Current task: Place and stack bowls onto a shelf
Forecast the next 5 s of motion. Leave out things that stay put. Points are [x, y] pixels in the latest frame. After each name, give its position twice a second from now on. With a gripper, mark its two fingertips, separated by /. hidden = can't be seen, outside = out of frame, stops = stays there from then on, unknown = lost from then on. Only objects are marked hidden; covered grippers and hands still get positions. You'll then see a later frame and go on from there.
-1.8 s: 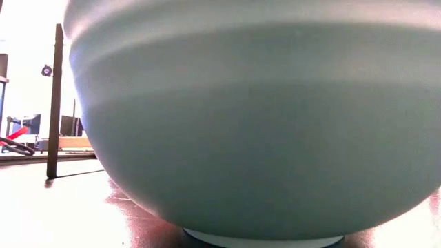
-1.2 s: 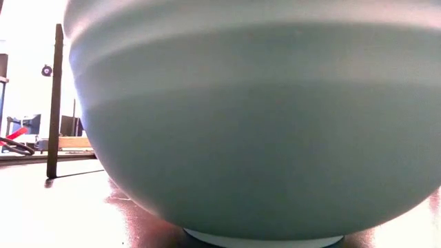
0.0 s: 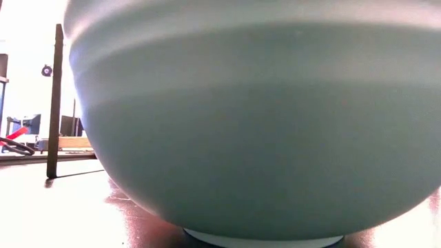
green bowl: [263, 110] [263, 110] [263, 110] [263, 110] [263, 110] [263, 110] [263, 110] [269, 110] [240, 81] [211, 19] [184, 31]
left gripper: outside outside outside outside outside outside [30, 32]/[93, 14] [62, 64]/[91, 52] [90, 8]/[103, 7] outside [164, 14]/[168, 11]

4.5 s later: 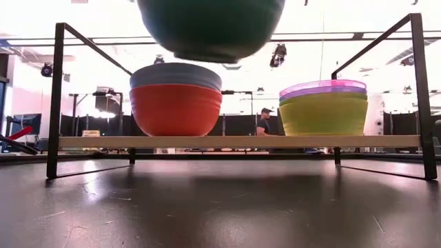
green bowl: [211, 19] [184, 31] [174, 65] [176, 74] [176, 76] stops
left gripper: outside [164, 14]/[168, 11] [162, 47]/[166, 43] [164, 54]/[168, 49] [168, 51]/[174, 45] outside outside outside outside outside outside
right gripper: outside [329, 7]/[334, 6] [341, 18]/[351, 15] [338, 11]/[343, 13] stops

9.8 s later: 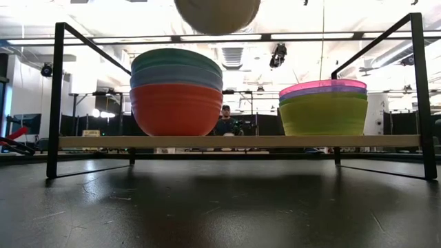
green bowl: [176, 79] [177, 81] [177, 83] [177, 83] [177, 83] [178, 83] [179, 84] [181, 84] [182, 84] [184, 87] [184, 89]
white bowl: [217, 6] [202, 25] [187, 45] [187, 44] [189, 47] [190, 49] [191, 51] [192, 53] [187, 59] [184, 73] [184, 79]
blue bowl: [176, 93] [176, 94] [176, 96] [176, 96] [176, 96] [178, 96] [179, 96] [181, 96] [182, 96] [184, 99] [184, 100]
right gripper: outside outside [176, 32]/[181, 34] [175, 31]/[180, 33] [176, 35]/[181, 37] [178, 38]/[182, 39] [179, 40]/[184, 42] [181, 43]/[185, 44] [183, 46]/[187, 47] [180, 41]/[186, 43] outside

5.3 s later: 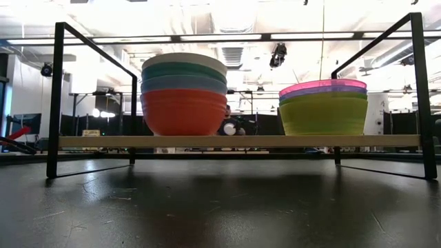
right gripper: outside [276, 1]/[280, 3] outside [317, 5]/[319, 8] [334, 4]/[336, 8] [342, 5]/[343, 10] [347, 8]/[348, 12] [353, 7]/[354, 12] [360, 1]/[362, 3] outside [347, 32]/[350, 37]

